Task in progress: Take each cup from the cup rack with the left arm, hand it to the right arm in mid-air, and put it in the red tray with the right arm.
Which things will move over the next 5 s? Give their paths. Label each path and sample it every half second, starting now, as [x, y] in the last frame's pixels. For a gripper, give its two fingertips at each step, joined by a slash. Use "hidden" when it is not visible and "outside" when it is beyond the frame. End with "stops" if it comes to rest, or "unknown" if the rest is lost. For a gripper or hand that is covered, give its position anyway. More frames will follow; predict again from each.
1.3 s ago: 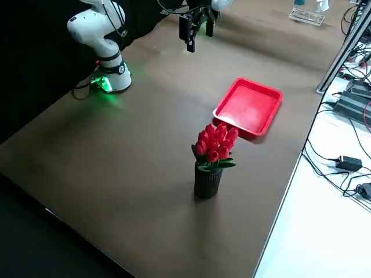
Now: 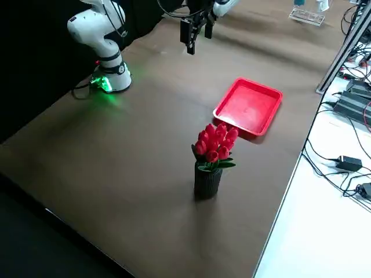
robot's right gripper: [188, 57]/[204, 42] [188, 57]/[203, 42] [188, 58]/[202, 43] [188, 59]/[202, 44] [188, 59]/[202, 44] [188, 59]/[202, 44] [188, 59]/[203, 44] [189, 63]/[203, 48] [197, 64]/[209, 47] [214, 48]/[225, 25] [226, 35]/[236, 10]

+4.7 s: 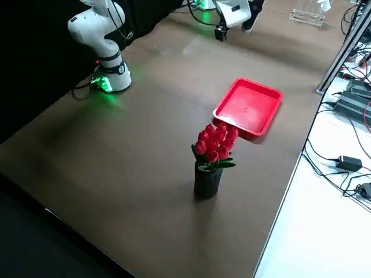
robot's right gripper: [220, 41]/[230, 17] [232, 28]/[241, 5] [254, 9]/outside outside outside outside outside outside [253, 49]/[254, 47] [235, 99]/[236, 97] [235, 108]/[236, 107]

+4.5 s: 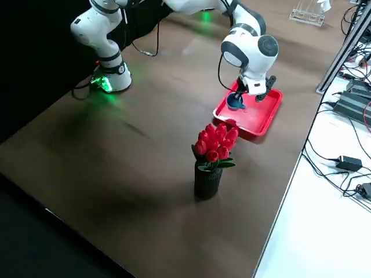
blue cup: [234, 103] [236, 109] [238, 113] stops
robot's left gripper: outside outside outside [315, 6]/outside [313, 8]/[327, 1] [312, 7]/[326, 0] [311, 7]/[325, 1] [311, 8]/[324, 2] [313, 8]/[324, 3] [314, 2]/outside outside
robot's right gripper: [235, 97]/[235, 96] [235, 108]/[236, 107] [238, 109]/[238, 108] [241, 109]/[244, 100] [239, 100]/[244, 87] [238, 86]/[244, 71] [233, 76]/[241, 60] [221, 64]/[233, 46] [203, 50]/[217, 34] [202, 47]/[215, 33] [201, 48]/[214, 34]

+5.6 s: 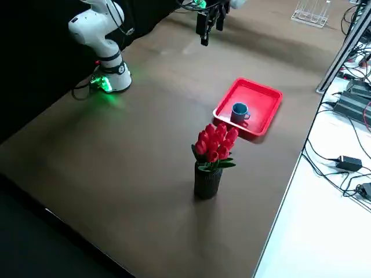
robot's right gripper: [201, 48]/[214, 34] [203, 48]/[216, 34] [199, 47]/[211, 33] [214, 34]/[225, 13] [244, 15]/outside [267, 0]/outside outside outside outside outside outside

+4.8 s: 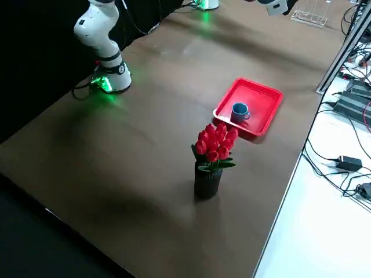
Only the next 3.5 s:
white cup: hidden hidden [259, 64] [257, 75] [255, 88] [254, 95] stops
robot's left gripper: outside outside/[287, 1] outside outside outside outside outside outside
robot's right gripper: outside [264, 20]/[265, 18] [256, 55]/[257, 54] [253, 77]/[253, 76] [253, 91]/[254, 90] [252, 94]/[255, 89] [251, 93]/[258, 80] [246, 85]/[255, 70]

